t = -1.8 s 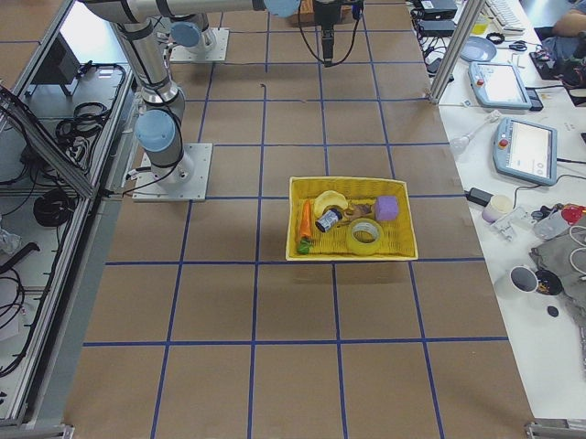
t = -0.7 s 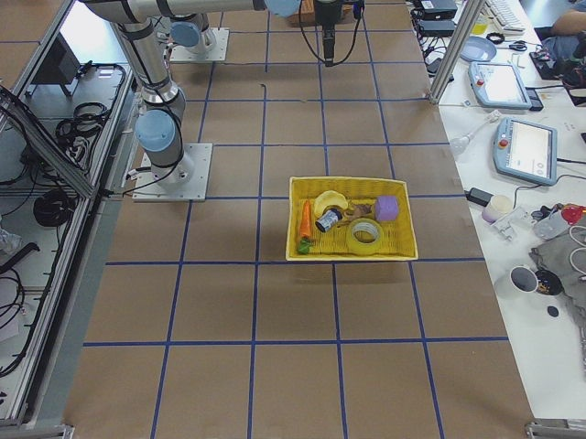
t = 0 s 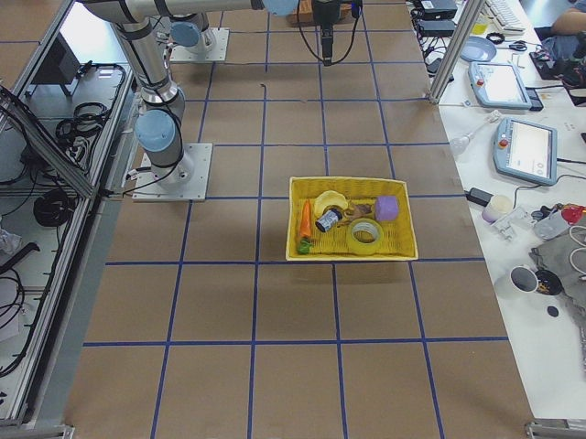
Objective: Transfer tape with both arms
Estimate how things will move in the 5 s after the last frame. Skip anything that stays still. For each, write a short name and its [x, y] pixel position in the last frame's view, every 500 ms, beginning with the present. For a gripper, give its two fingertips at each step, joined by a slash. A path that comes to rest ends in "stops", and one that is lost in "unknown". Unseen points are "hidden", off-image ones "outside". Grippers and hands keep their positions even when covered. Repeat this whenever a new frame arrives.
yellow tape roll: [364, 237] [364, 237] [364, 237] [364, 237] [364, 237] [364, 237] [364, 237] [364, 238] [364, 240] [366, 229] [375, 198]
robot's right gripper: [328, 48]/[328, 66] [327, 48]/[328, 66] [327, 47]/[327, 65] [328, 48]/[328, 66] [336, 65]/[337, 85] [339, 131]/[349, 154] [342, 195]/[353, 218] [345, 214]/[358, 235] [347, 219]/[358, 236] [352, 225]/[355, 231] [364, 200]/[368, 205]

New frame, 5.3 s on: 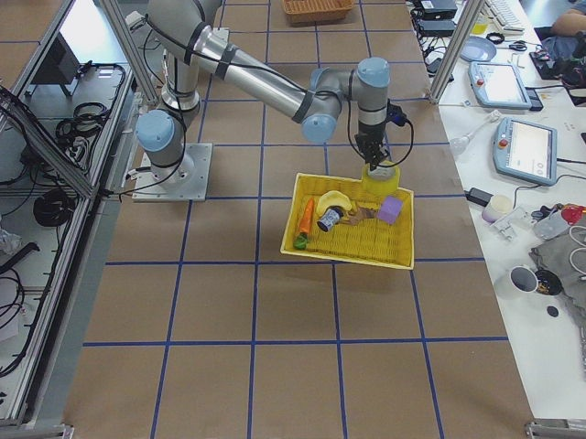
yellow tape roll: [380, 178] [364, 136] [339, 102] [325, 96] [316, 96] [306, 97] [303, 97] [303, 97] [303, 97] [303, 97] [310, 80]
robot's left gripper: outside outside outside outside outside outside outside [317, 16]/[317, 28] [310, 60]/[309, 71] [300, 78]/[299, 89] [300, 87]/[299, 93]
robot's right gripper: [369, 166]/[373, 170] [358, 117]/[360, 120] [337, 90]/[337, 94] [313, 79]/[313, 82] [303, 84]/[303, 88] [313, 66]/[314, 79] [323, 58]/[327, 72] [326, 58]/[333, 73] stops

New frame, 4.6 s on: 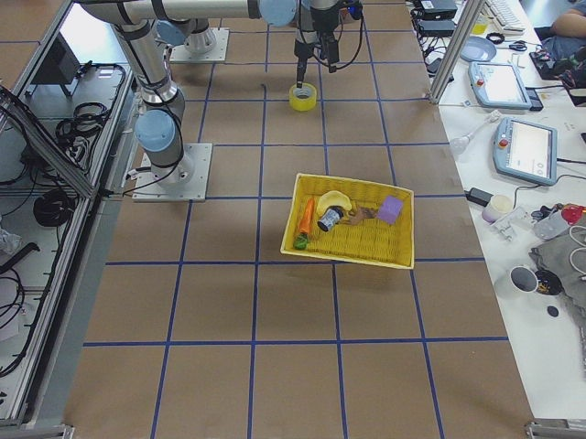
yellow tape roll: [303, 97] [312, 75] [321, 53] [330, 31] hidden hidden hidden hidden hidden hidden hidden
robot's left gripper: [300, 80]/[298, 91] [300, 89]/[299, 93] [311, 76]/[311, 79] [326, 26]/[326, 29] outside outside outside outside outside outside outside
robot's right gripper: [327, 56]/[334, 72] [329, 54]/[333, 71] [322, 52]/[325, 70] stops

